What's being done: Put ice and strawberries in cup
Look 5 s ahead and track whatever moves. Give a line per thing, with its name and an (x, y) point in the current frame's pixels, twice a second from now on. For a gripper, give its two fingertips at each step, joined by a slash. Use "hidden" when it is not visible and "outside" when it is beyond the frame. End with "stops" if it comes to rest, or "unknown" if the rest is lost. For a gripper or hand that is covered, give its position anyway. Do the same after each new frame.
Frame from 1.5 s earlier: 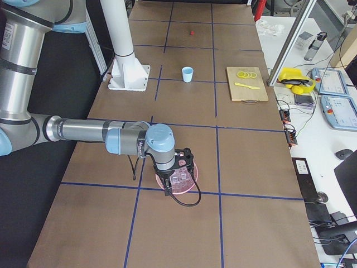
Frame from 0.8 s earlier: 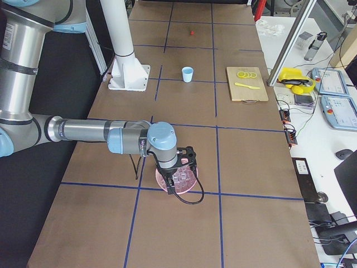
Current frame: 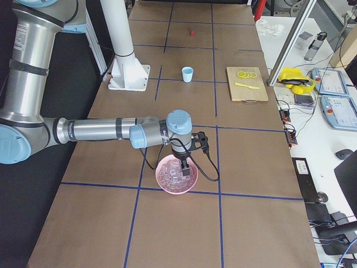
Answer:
clear ice cube: (184, 179) (184, 179) (184, 179) (184, 179) (184, 179) (183, 179) (189, 174) (199, 157) (204, 125) (203, 102) (197, 89)
left gripper: (186, 175)/(182, 164) (186, 177)/(181, 166) (186, 179)/(181, 168) (187, 181)/(180, 171) (186, 181)/(182, 175) (184, 180)/(182, 177) (190, 175)/(188, 172) (200, 158)/(199, 155) (204, 126)/(203, 124) (203, 102)/(203, 100) (197, 90)/(197, 88)

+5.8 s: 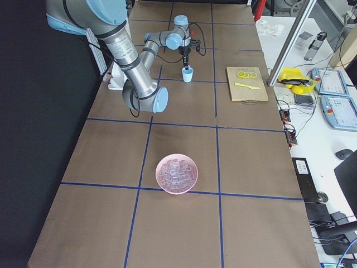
left gripper: (187, 69)/(187, 68) (187, 71)/(186, 66) (189, 73)/(188, 66) (195, 79)/(195, 72) (199, 101)/(197, 92) (201, 129)/(197, 120) (197, 146)/(189, 137) (190, 158)/(179, 150) (184, 170)/(168, 163) (181, 174)/(165, 168) (179, 176)/(164, 170)

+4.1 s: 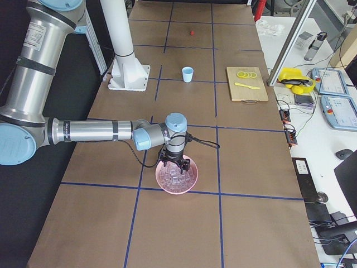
clear ice cube: (173, 173) (173, 173) (173, 173) (173, 171) (174, 168) (175, 166) (182, 152) (188, 137) (191, 108) (192, 82) (189, 72)
left gripper: (182, 173)/(165, 166) (180, 175)/(164, 169) (179, 177)/(164, 171) (178, 176)/(165, 171) (178, 172)/(169, 168) (179, 168)/(173, 166) (184, 154)/(180, 151) (189, 139)/(187, 136) (191, 110)/(190, 107) (192, 83)/(192, 81) (189, 73)/(189, 71)

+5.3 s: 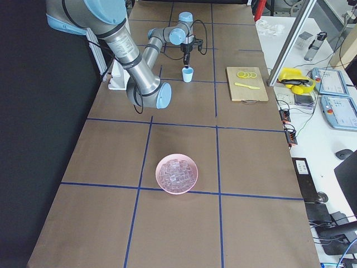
left gripper: (187, 68)/(187, 66) (188, 68)/(187, 65) (189, 69)/(188, 64) (192, 72)/(190, 65) (201, 80)/(198, 73) (199, 107)/(194, 99) (195, 138)/(186, 128) (190, 163)/(180, 152) (184, 178)/(174, 168) (180, 187)/(171, 177) (177, 187)/(170, 177)

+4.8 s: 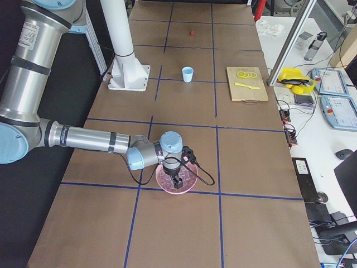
clear ice cube: hidden hidden (176, 175) (185, 162) (198, 133) (204, 99) (197, 76) (191, 71) (187, 69) hidden hidden
left gripper: (177, 188)/(170, 178) (177, 184)/(172, 176) (177, 179)/(174, 174) (186, 163)/(184, 160) (199, 134)/(197, 131) (204, 101)/(203, 98) (197, 77)/(197, 75) (191, 72)/(191, 70) (187, 70)/(187, 67) (187, 71)/(186, 66) (191, 75)/(190, 68)

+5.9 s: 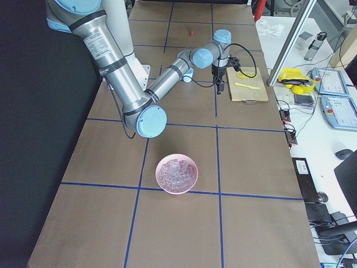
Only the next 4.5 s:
left gripper: (219, 94)/(217, 86) (209, 140)/(206, 130) (198, 183)/(196, 171) (185, 194)/(183, 181) (177, 201)/(175, 187) stops
right gripper: outside outside outside outside (200, 15)/(200, 10) (196, 27)/(196, 22) (194, 31)/(194, 27) (193, 32)/(193, 29) stops

